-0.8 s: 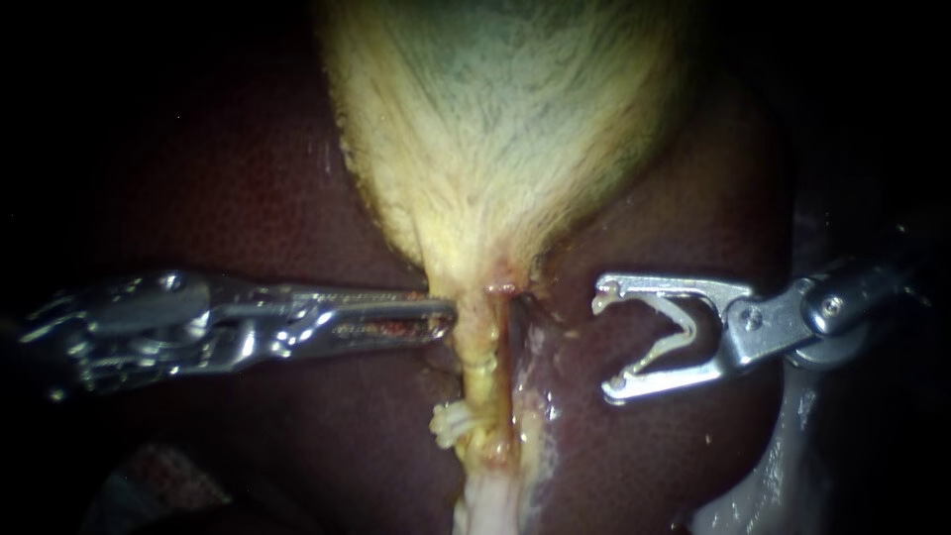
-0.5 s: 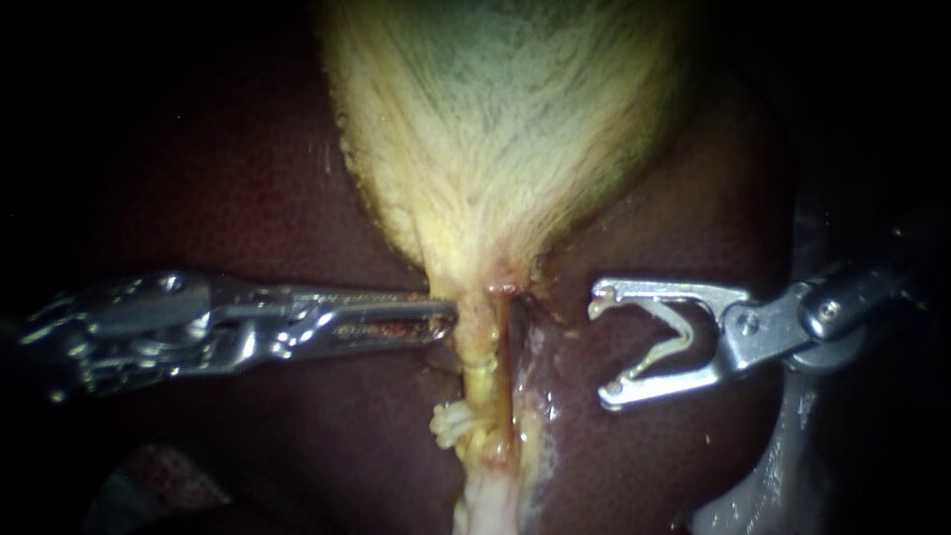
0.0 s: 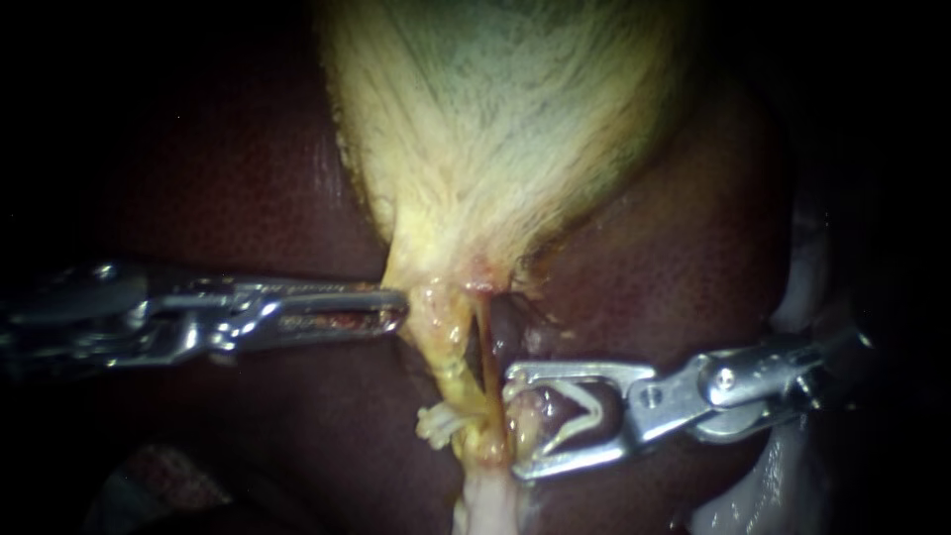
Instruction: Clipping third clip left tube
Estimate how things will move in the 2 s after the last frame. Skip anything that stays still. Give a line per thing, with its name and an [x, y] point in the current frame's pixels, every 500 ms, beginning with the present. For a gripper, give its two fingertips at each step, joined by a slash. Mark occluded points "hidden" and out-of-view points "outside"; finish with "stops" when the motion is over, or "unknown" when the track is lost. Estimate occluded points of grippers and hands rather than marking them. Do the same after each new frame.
white surgical clip: [556, 419] [530, 394] [497, 394] [451, 420] [445, 408]
right gripper: [508, 377]/[516, 471] [484, 354]/[490, 442] [463, 354]/[457, 442] [406, 385]/[412, 473] [395, 371]/[405, 460]

